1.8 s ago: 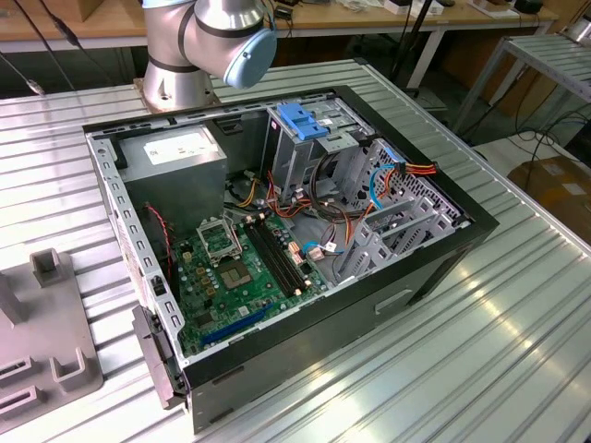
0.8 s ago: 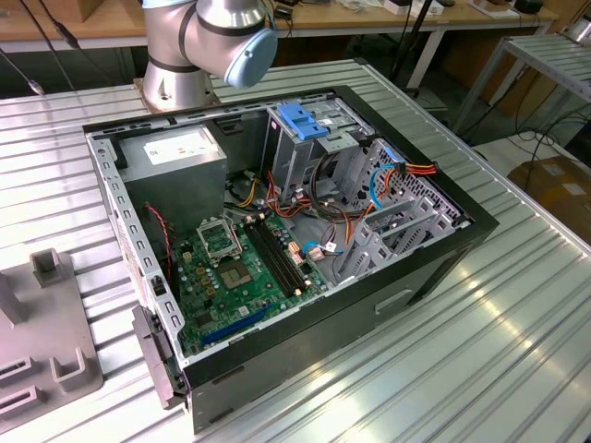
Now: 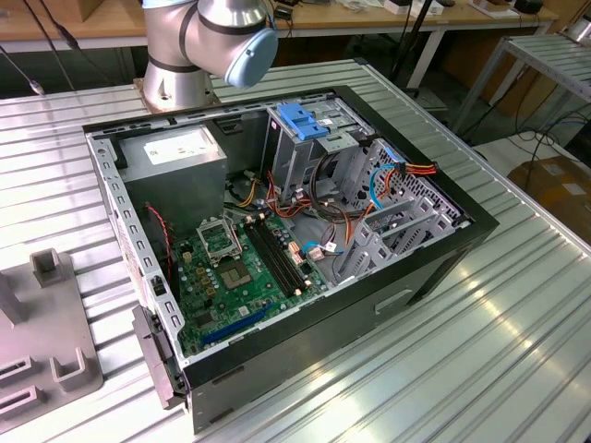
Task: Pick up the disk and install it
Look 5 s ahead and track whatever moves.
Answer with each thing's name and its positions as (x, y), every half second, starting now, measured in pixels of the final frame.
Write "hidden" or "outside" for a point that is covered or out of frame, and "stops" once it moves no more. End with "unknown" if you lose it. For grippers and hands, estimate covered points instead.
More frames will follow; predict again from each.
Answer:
hard disk in blue caddy: hidden hidden hidden hidden hidden (3, 156) (5, 149) (8, 139) (10, 127) (13, 118) (15, 111)

